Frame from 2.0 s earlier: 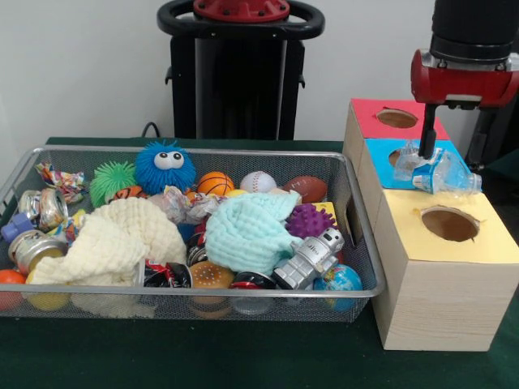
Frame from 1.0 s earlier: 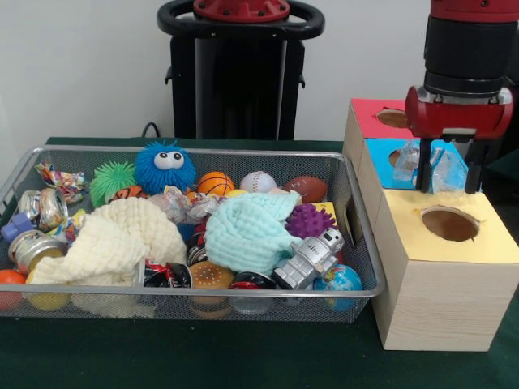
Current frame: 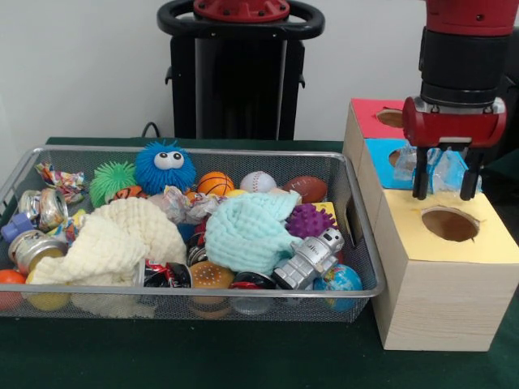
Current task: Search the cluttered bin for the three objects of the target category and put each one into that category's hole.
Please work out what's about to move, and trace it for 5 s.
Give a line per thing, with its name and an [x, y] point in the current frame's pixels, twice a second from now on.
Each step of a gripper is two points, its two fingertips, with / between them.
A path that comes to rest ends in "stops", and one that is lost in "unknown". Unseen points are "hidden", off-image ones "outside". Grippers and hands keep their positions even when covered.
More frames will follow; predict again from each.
crushed clear plastic bottle: [435, 169] [428, 166] [425, 165] [424, 163] [417, 158] [415, 156] [406, 153] hidden hidden hidden hidden
gripper: [453, 198]/[420, 198] [446, 195]/[415, 195] [446, 194]/[414, 195] [445, 194]/[414, 195] [439, 187]/[408, 188] [438, 184]/[407, 185] [437, 184]/[407, 185] [437, 184]/[406, 185] [432, 183]/[402, 184] [383, 164]/[351, 164] [342, 140]/[309, 139]

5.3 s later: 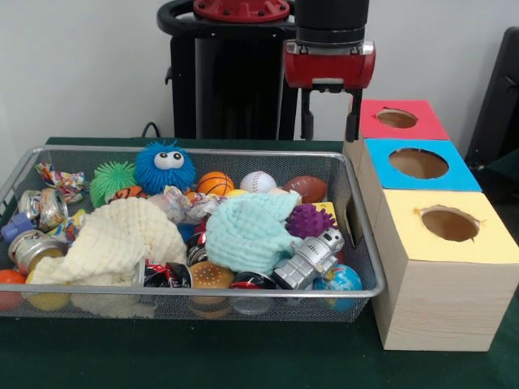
gripper: [341, 139]/[309, 139] [340, 145]/[308, 144] [333, 147]/[303, 147] [326, 142]/[298, 143] [326, 143]/[299, 144] [334, 155]/[307, 158] [313, 155]/[287, 157] [294, 148]/[268, 150] [293, 148]/[267, 150] [282, 142]/[257, 145] [271, 140]/[246, 142]

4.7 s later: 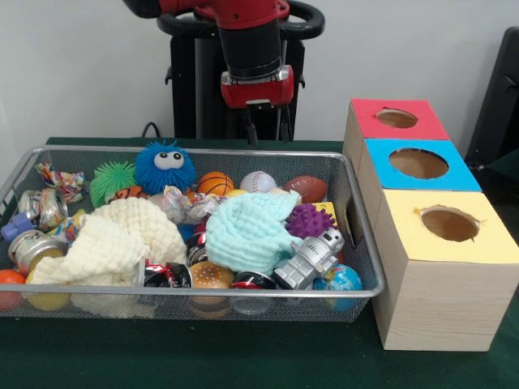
gripper: [281, 141]/[256, 143] [270, 140]/[245, 142] [258, 141]/[233, 143] [234, 139]/[210, 140] [212, 136]/[188, 137] [201, 137]/[176, 139] [195, 149]/[170, 152] [187, 174]/[161, 179] [175, 185]/[147, 190] [172, 186]/[143, 191] [169, 190]/[138, 195]

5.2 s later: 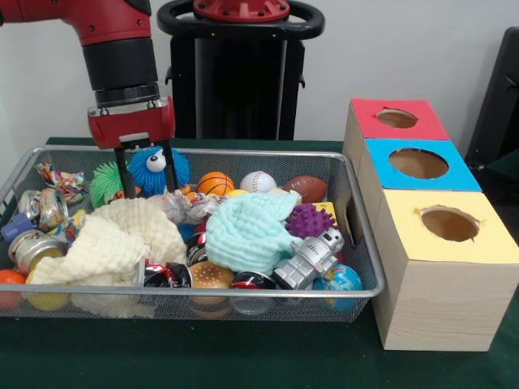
gripper: [167, 192]/[136, 198] [160, 198]/[128, 203] [149, 217]/[115, 220] [128, 219]/[92, 221] [119, 219]/[82, 221] [114, 226]/[79, 228] [110, 237]/[76, 238] [117, 243]/[83, 245] [101, 244]/[101, 244] [102, 243]/[102, 243] [104, 215]/[104, 215]

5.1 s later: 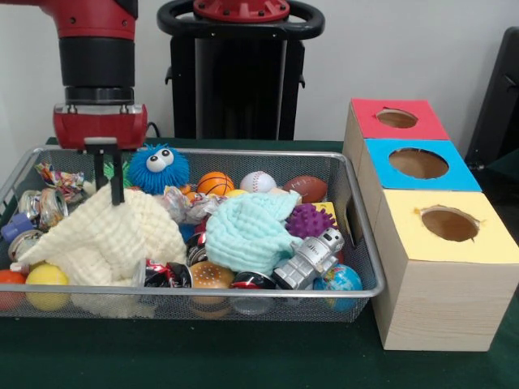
cream cloth: [114, 245] [122, 234] [133, 226] [146, 213] [160, 198] [176, 183] [205, 171] [227, 157] [242, 146] [246, 142] [247, 140]
gripper: [108, 207]/[108, 207] [129, 175]/[129, 175] [151, 155]/[151, 155] [162, 137]/[162, 137] [171, 116]/[171, 116] [214, 105]/[214, 105] [257, 99]/[257, 99] [267, 90]/[267, 90] [272, 84]/[272, 84] [276, 80]/[276, 80] [278, 76]/[278, 76]

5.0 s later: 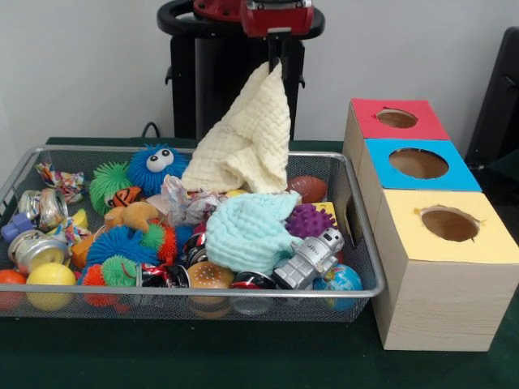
cream cloth: [247, 140] [250, 139] [245, 139] [231, 144] [224, 143] [218, 142] [215, 139] [209, 137] [201, 134] [194, 133] [190, 134]
gripper: [278, 76]/[278, 76] [279, 72]/[279, 72] [268, 76]/[268, 76] [228, 86]/[228, 86] [212, 86]/[212, 86] [206, 85]/[206, 85] [200, 83]/[200, 83] [192, 80]/[192, 80] [176, 76]/[176, 76] [163, 79]/[163, 79] [152, 81]/[152, 81]

